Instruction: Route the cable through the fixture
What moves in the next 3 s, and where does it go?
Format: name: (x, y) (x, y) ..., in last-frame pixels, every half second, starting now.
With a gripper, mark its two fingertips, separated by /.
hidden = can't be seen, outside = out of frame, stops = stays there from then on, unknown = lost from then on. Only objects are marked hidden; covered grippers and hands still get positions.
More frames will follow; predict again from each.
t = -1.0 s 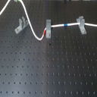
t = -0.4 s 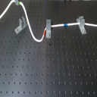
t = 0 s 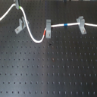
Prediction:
white cable with colored bands: (44, 34) (44, 33) (44, 33) (44, 31) (44, 30) stops
robot gripper: (18, 9)/(19, 8) (19, 13)/(20, 12) (20, 16)/(22, 15) (20, 17)/(22, 15) (20, 17)/(22, 16) (19, 17)/(21, 15) (18, 17)/(20, 16)

